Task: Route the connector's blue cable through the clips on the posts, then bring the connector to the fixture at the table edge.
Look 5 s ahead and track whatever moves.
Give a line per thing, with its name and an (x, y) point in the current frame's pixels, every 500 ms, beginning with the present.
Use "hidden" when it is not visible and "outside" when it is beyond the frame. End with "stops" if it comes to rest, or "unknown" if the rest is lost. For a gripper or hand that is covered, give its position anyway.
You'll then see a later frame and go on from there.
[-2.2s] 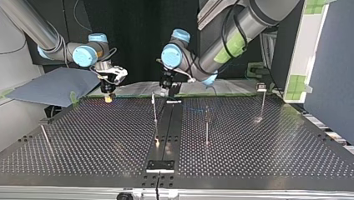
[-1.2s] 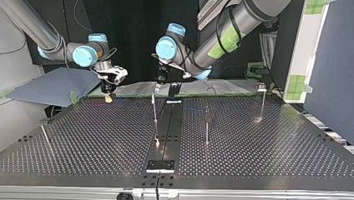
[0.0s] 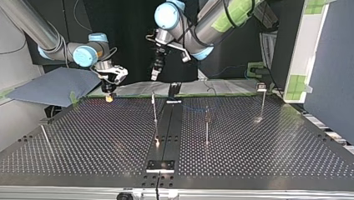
small cable connector: (112, 98) (111, 98) (110, 98) (110, 99) (107, 102) (99, 109) (85, 115) (65, 117) (50, 114) (48, 115) (45, 116)
thin blue cable: (186, 107) (186, 107) (185, 107) (185, 107) (183, 106) (180, 104) (173, 100) (164, 97) (158, 96) (156, 97) (155, 97)
robot's left gripper: (154, 76) (158, 72) (161, 66) (172, 60) (185, 52) (195, 41) stops
robot's right gripper: (111, 97) (110, 97) (109, 97) (109, 97) (109, 99) (102, 106) (86, 115) (62, 116) (50, 113) (47, 114) (45, 116)

